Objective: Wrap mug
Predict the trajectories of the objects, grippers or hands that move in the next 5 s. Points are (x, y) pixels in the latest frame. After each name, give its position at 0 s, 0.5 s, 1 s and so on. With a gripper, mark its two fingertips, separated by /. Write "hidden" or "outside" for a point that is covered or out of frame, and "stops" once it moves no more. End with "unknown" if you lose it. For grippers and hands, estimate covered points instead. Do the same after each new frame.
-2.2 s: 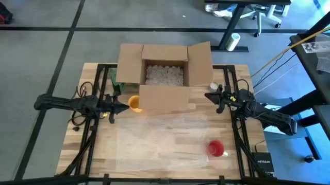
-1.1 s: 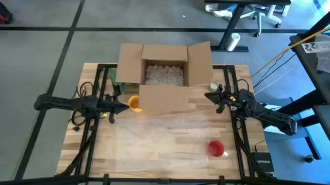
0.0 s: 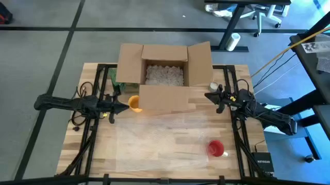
right gripper: (204, 94)/(204, 95) (204, 94)/(204, 95) (204, 94)/(204, 95) (209, 94)/(209, 95) (214, 95)/(214, 96) (212, 105)/(212, 106) (212, 124)/(213, 125) (216, 138)/(219, 141) (217, 144)/(223, 149) (216, 146)/(223, 152) (216, 149)/(221, 152)

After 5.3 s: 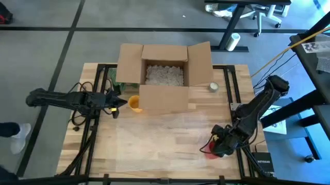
red mug: (215, 149) (211, 144) (191, 139) (183, 138) (174, 138) (168, 138) (163, 137) (163, 138) (166, 138) (171, 137) (168, 135)
bubble wrap sheet: (162, 142) (163, 142) (163, 141) (163, 141) (163, 141) (163, 141) (163, 141) (164, 141) (166, 141) (171, 139) (172, 137)
right gripper: (216, 150)/(219, 152) (212, 146)/(215, 149) (194, 140)/(196, 142) (186, 138)/(188, 141) (178, 137)/(180, 139) (172, 136)/(174, 138) (168, 135)/(170, 137) (167, 136)/(169, 138) (169, 137)/(171, 139) (174, 137)/(176, 138) (172, 136)/(174, 137)

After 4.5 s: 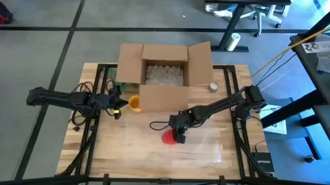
red mug: (171, 137) (168, 135) (165, 134) (164, 131) (164, 128) stops
open cardboard box: (164, 76) (164, 76) (164, 76) (164, 76) (166, 73) (167, 72) (175, 72) (186, 72) (196, 72) stops
left gripper: (129, 103)/(129, 102) (129, 103)/(129, 102) (129, 103)/(129, 102) (129, 104)/(129, 103) (130, 106)/(130, 105) (129, 115)/(129, 114) (128, 127)/(128, 126) (129, 134)/(129, 133) (131, 138)/(131, 137) stops
right gripper: (174, 137)/(176, 138) (172, 136)/(174, 137) (169, 135)/(172, 136) (168, 132)/(171, 133) (168, 129)/(171, 130) (172, 125)/(176, 127) (185, 122)/(189, 124) (194, 119)/(199, 123) (200, 118)/(205, 122) (204, 117)/(209, 121) (207, 115)/(210, 120)

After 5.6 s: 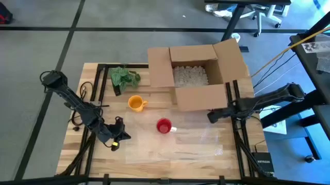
bubble wrap sheet: (172, 135) (172, 135) (172, 135) (171, 135) (170, 135) (168, 135) (166, 135) (163, 135) (161, 135) (158, 136) (156, 136)
left gripper: (131, 138)/(131, 137) (131, 138)/(131, 137) (131, 138)/(131, 137) (133, 134)/(133, 133) (135, 131)/(135, 130) (138, 131)/(138, 130) (142, 131)/(142, 130) (146, 131)/(146, 130) (147, 132)/(147, 131) (149, 133)/(149, 132) (151, 135)/(151, 134)
right gripper: (209, 114)/(212, 119) (209, 114)/(210, 116) (205, 112)/(206, 114) (200, 111)/(200, 112) (194, 109)/(194, 111) (185, 112)/(185, 113) (176, 115)/(176, 116) (167, 118)/(167, 119) (161, 118)/(161, 119) (156, 118)/(156, 119) (151, 118)/(151, 119)

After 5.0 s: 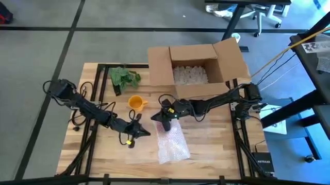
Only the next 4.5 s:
left gripper: (151, 135)/(151, 134) (153, 135)/(153, 134) (155, 135)/(155, 134) (157, 135)/(157, 134) (159, 134)/(159, 132) stops
right gripper: (151, 118)/(151, 119) (149, 118)/(149, 119) (148, 119)/(148, 120) (147, 119)/(147, 120) (147, 119)/(147, 120) (147, 119)/(147, 120) (147, 118)/(148, 120) (149, 118)/(151, 120) (156, 118)/(158, 120) (161, 118)/(163, 120)

